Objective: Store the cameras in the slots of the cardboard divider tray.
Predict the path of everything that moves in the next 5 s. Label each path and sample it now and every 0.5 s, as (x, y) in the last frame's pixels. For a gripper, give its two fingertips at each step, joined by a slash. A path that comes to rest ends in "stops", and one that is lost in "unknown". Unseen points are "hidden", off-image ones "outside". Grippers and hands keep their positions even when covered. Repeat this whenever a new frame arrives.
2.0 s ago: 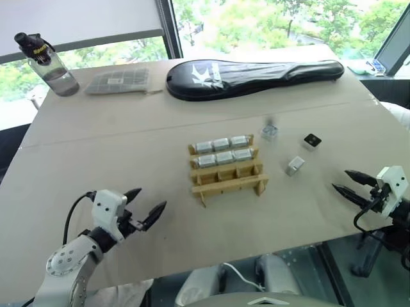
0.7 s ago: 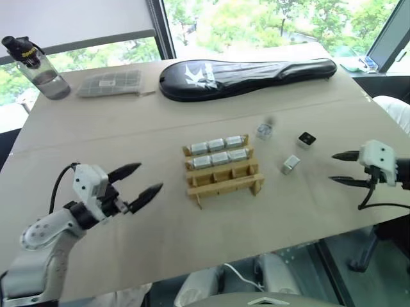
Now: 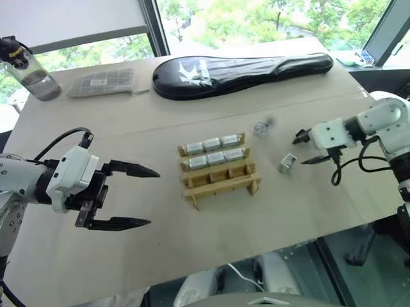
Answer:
small silver camera: (288, 163) (289, 164) (268, 153) (217, 126) (203, 138) (188, 170) (196, 176) (197, 180) (202, 179) (200, 180) (199, 180)
left gripper: (160, 176)/(151, 221) (152, 175)/(149, 218) (148, 175)/(147, 218) (143, 170)/(146, 211) (143, 167)/(146, 205) (145, 171)/(148, 208) (147, 171)/(151, 208) (148, 169)/(152, 205) (157, 164)/(160, 200) stops
right gripper: (292, 143)/(300, 163) (281, 151)/(293, 168) (262, 146)/(273, 161) (215, 120)/(219, 133) (202, 132)/(204, 146) (188, 163)/(190, 177) (194, 169)/(198, 183) (208, 166)/(212, 181) (278, 128)/(273, 146) (318, 130)/(306, 144) (311, 130)/(297, 145)

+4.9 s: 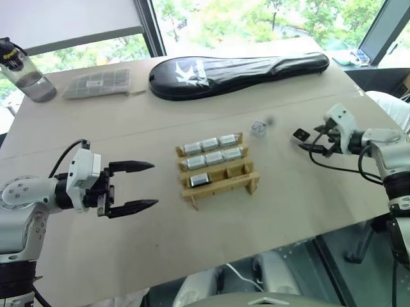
small silver camera: (199, 180) (199, 180) (198, 180) (197, 180) (198, 180) (199, 179) (200, 179) (202, 178) hidden (210, 175) (211, 175)
silver camera with black face: (300, 137) (299, 136) (267, 124) (234, 111) (224, 112) (222, 116) (221, 123) (217, 145) (222, 158) (228, 167) (230, 170)
silver camera with gray face: (258, 129) (257, 130) hidden hidden hidden hidden hidden (262, 130) (266, 131) (268, 132) (270, 132)
left gripper: (155, 166)/(159, 201) (153, 165)/(158, 200) (181, 138)/(190, 167) (212, 108)/(225, 131) (219, 103)/(231, 123) (219, 106)/(227, 118) (218, 113)/(225, 122) (215, 136)/(222, 147) (222, 151)/(228, 163) (225, 162)/(234, 172) (226, 164)/(237, 174)
right gripper: (313, 129)/(298, 145) (302, 133)/(293, 143) (269, 117)/(266, 132) (234, 99)/(238, 121) (224, 100)/(230, 123) (221, 105)/(228, 126) (236, 108)/(238, 141) (298, 141)/(284, 171) (312, 168)/(309, 204) (318, 176)/(318, 213) (318, 173)/(317, 210)

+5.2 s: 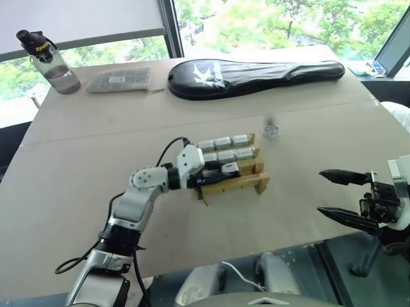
small silver camera: (211, 175) (209, 174) (206, 176) (202, 177) (198, 178) (198, 178) (198, 178) stops
silver camera with black face: (230, 169) (229, 171) (226, 173) (222, 174) (218, 174) (217, 174) (218, 174) stops
silver camera with gray face: (270, 132) (269, 132) (267, 130) (262, 130) (257, 130) (256, 128) (249, 129) (239, 133) (231, 135) (230, 137) (234, 142)
left gripper: (225, 164)/(236, 174) (224, 146)/(234, 169) (194, 136)/(205, 167) (171, 139)/(184, 170) (164, 143)/(179, 174) (160, 146)/(176, 177) (182, 137)/(196, 167) (208, 128)/(220, 158) (225, 121)/(235, 150) (226, 124)/(234, 141) (230, 131)/(237, 143)
right gripper: (318, 173)/(316, 209) (321, 161)/(311, 190) (300, 134)/(285, 154) (276, 123)/(261, 139) (263, 126)/(249, 141) (259, 124)/(250, 134) (251, 122)/(247, 137) (239, 123)/(241, 143) (229, 121)/(236, 145) (227, 124)/(235, 147) (238, 129)/(240, 159)

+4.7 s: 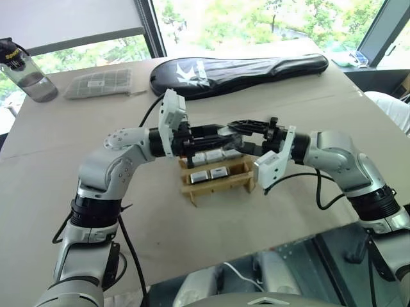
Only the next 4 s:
small silver camera: (199, 177) (202, 177) (206, 176) (208, 175) hidden hidden hidden hidden hidden
silver camera with black face: (218, 173) (222, 173) (226, 172) stops
silver camera with gray face: (230, 138) (236, 145) (240, 153) (244, 159) (248, 162) (249, 166) (249, 167) stops
left gripper: (227, 127)/(234, 138) (232, 134)/(239, 146) (238, 145)/(243, 157) (242, 152)/(247, 164) (246, 154)/(251, 167) (245, 159)/(251, 171) (244, 160)/(251, 171) (245, 158)/(249, 173) (244, 152)/(250, 181)
right gripper: (227, 125)/(235, 148) (245, 132)/(243, 166) (293, 146)/(283, 175) (323, 155)/(307, 179) (326, 154)/(309, 177) (327, 161)/(312, 185) (327, 166)/(315, 192) (326, 169)/(317, 199) (327, 171)/(320, 204)

